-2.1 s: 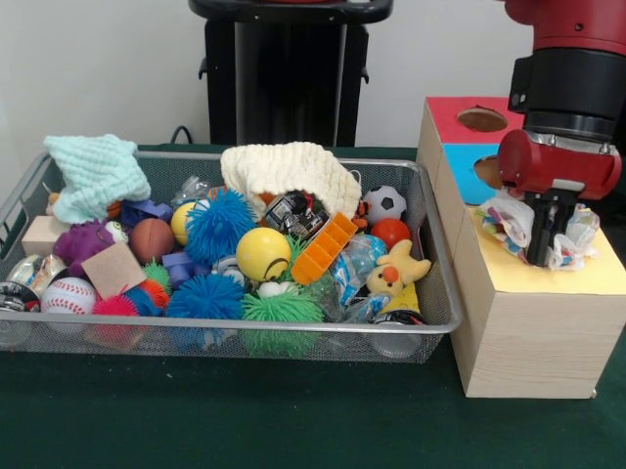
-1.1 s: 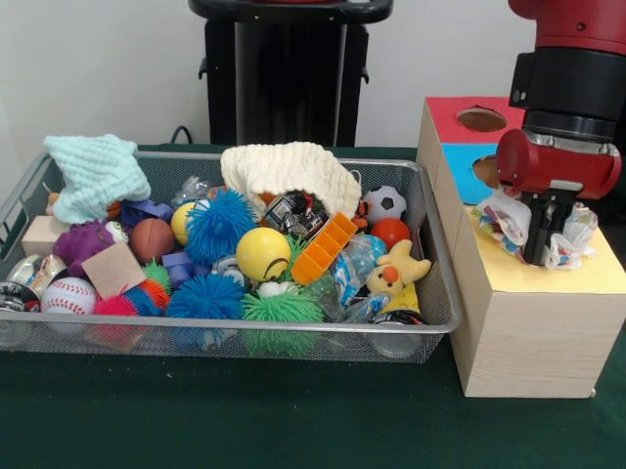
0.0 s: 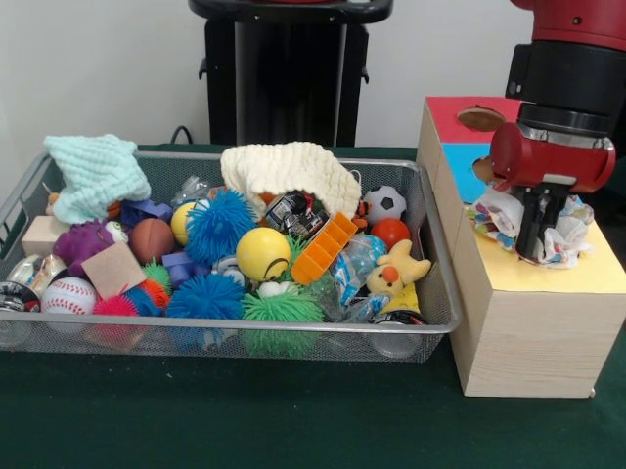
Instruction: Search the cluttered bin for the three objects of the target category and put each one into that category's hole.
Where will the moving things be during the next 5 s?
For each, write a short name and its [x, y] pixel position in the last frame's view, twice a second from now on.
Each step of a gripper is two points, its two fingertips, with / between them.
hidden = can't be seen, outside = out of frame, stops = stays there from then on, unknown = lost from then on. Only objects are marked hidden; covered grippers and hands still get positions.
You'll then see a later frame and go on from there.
crumpled polka-dot tissue paper: [532, 229] [532, 229] [532, 228] [532, 225] [534, 215] [538, 209] [547, 205] [554, 203] stops
gripper: [527, 255]/[527, 255] [527, 253]/[527, 253] [526, 251]/[526, 251] [528, 246]/[528, 246] [538, 232]/[538, 232] [555, 216]/[555, 216] [572, 195]/[572, 195] [591, 182]/[591, 182] [596, 183]/[596, 183] stops

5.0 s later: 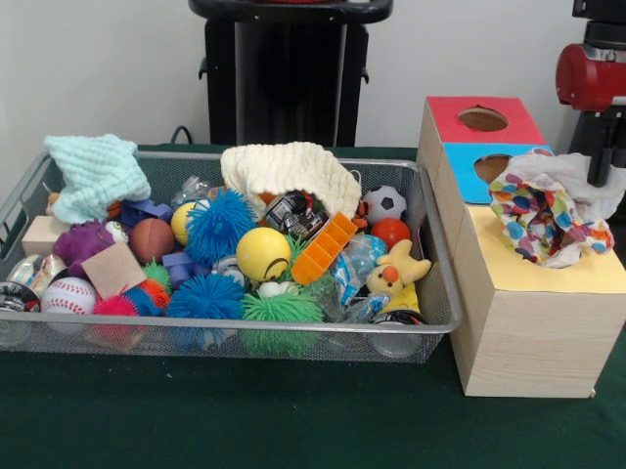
gripper: [600, 183]/[600, 183] [620, 183]/[579, 183] [620, 183]/[579, 183] [624, 152]/[584, 153] outside/[605, 91] outside outside [530, 11]/[479, 10] [506, 23]/[506, 23] [516, 28]/[516, 28] [520, 34]/[520, 34]

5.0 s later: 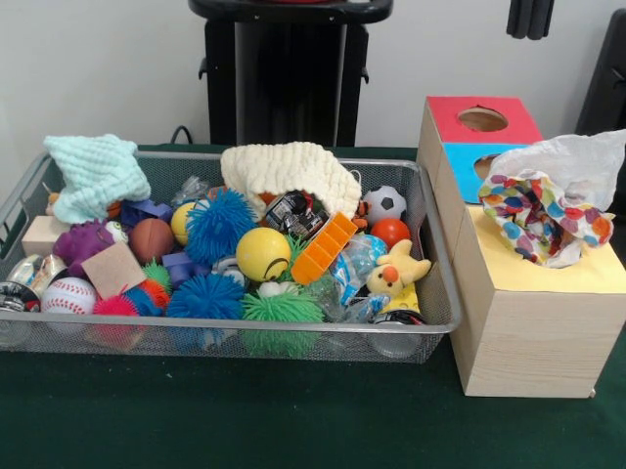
crumpled polka-dot tissue paper: [554, 196] [554, 196] [554, 196] [554, 196] [554, 196] [554, 195] [550, 195] [541, 198] [537, 202] [538, 201] [550, 199]
gripper: [520, 34]/[520, 34] [520, 55]/[520, 55] [512, 97]/[512, 97] [526, 126]/[526, 126] [557, 143]/[557, 143] [543, 157]/[543, 157] [536, 160]/[536, 160] [516, 171]/[516, 171] [512, 183]/[512, 183] [515, 180]/[515, 180] [534, 179]/[534, 179]

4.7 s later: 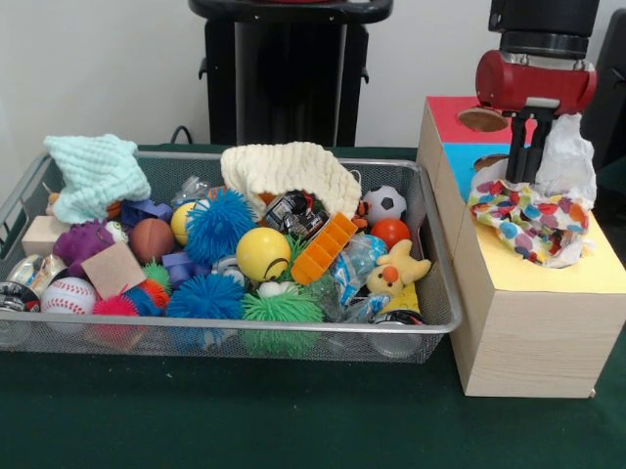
crumpled polka-dot tissue paper: [539, 200] [557, 197] [552, 191] [554, 191] [555, 191] [554, 191] [550, 195] [550, 194] [549, 191] stops
gripper: [517, 180]/[517, 180] [552, 178]/[552, 178] [601, 173]/[601, 173] [575, 183]/[575, 183] [500, 199]/[500, 199] [504, 207]/[504, 207] [531, 203]/[531, 203] [531, 201]/[531, 201] [536, 188]/[536, 188] [543, 110]/[543, 110] [561, 54]/[561, 54]

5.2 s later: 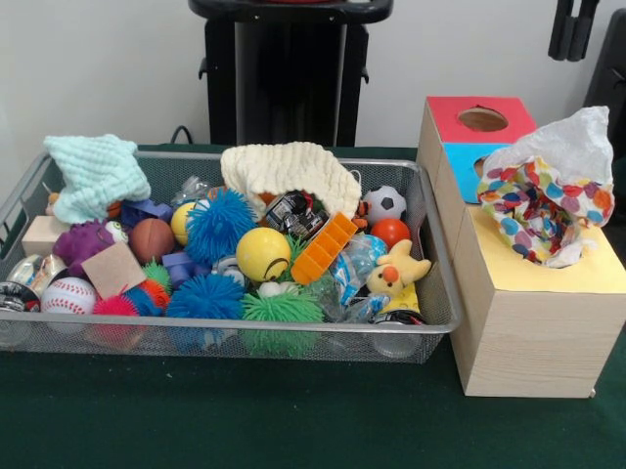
crumpled polka-dot tissue paper: [549, 188] [549, 188] [549, 188] [549, 188] [549, 188] [549, 188] [549, 189] [548, 189] [544, 192] [535, 200] [532, 204]
gripper: [561, 57]/[561, 57] [559, 87]/[559, 87] [545, 113]/[545, 113] [528, 132]/[528, 132] [528, 143]/[528, 143] [543, 143]/[543, 143] [547, 146]/[547, 146] [545, 148]/[545, 148] [540, 154]/[540, 154] [521, 176]/[521, 176] [517, 184]/[517, 184]

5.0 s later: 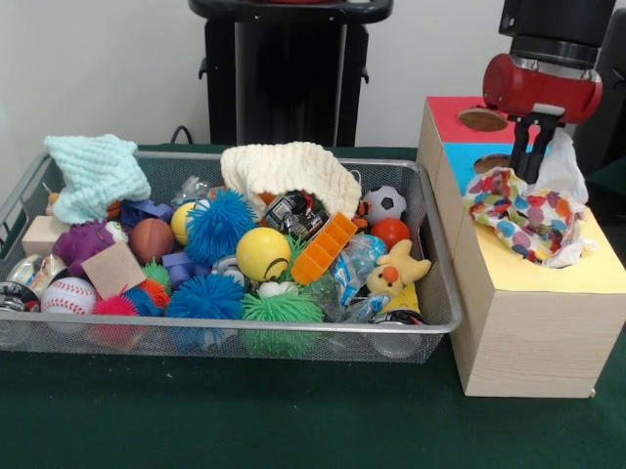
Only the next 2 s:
crumpled polka-dot tissue paper: [532, 204] [544, 199] [549, 195] [545, 191] [545, 190]
gripper: [516, 184]/[516, 184] [541, 180]/[541, 180] [579, 177]/[579, 177] [578, 177]/[578, 177] [531, 180]/[531, 180]

